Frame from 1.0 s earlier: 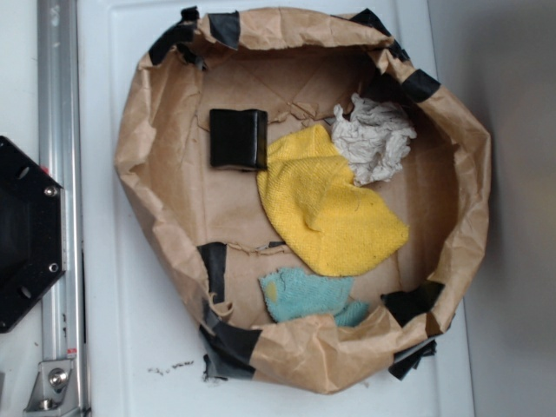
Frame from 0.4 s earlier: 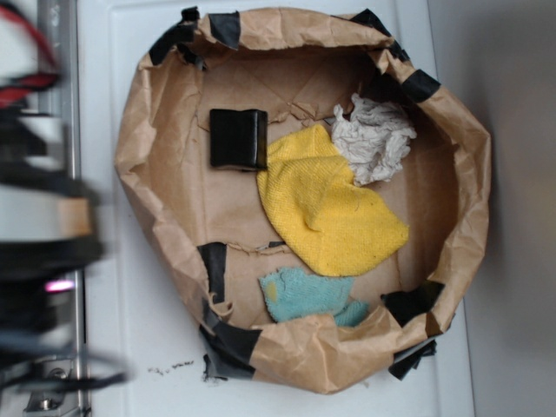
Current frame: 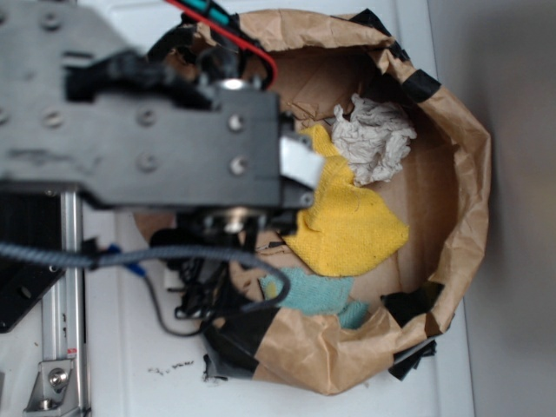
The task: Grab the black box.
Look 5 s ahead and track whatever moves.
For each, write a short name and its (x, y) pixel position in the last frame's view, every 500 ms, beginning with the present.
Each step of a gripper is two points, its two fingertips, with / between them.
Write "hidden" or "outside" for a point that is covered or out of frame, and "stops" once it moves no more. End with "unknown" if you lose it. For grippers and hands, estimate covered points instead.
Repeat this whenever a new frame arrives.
black box: hidden hidden (238, 139) (238, 139) hidden hidden hidden hidden (225, 140) stops
robot's right gripper: (195, 130)/(200, 219) (230, 111)/(229, 190) (203, 54)/(207, 140) (276, 85)/(267, 162) (251, 101)/(231, 169) (240, 83)/(225, 148) (239, 75)/(231, 134) (227, 75)/(220, 124) (224, 56)/(223, 86) (198, 78)/(201, 114) (196, 56)/(201, 135)

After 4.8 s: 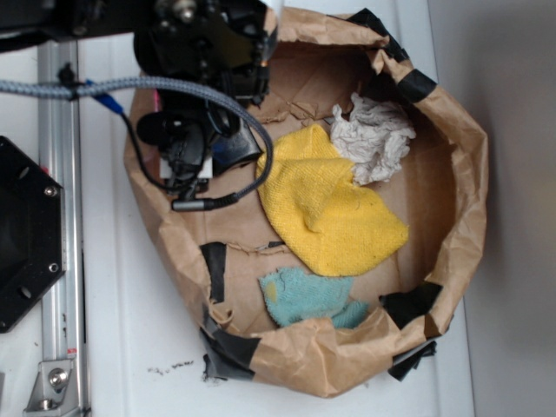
robot's right gripper: (197, 62)/(202, 128) (154, 81)/(151, 170) (207, 111)/(218, 193) (226, 68)/(240, 158) (242, 74)/(267, 152) (214, 101)/(233, 176) (200, 69)/(226, 142) (208, 62)/(236, 130) (210, 66)/(238, 132) (230, 94)/(250, 159) (227, 113)/(240, 161)

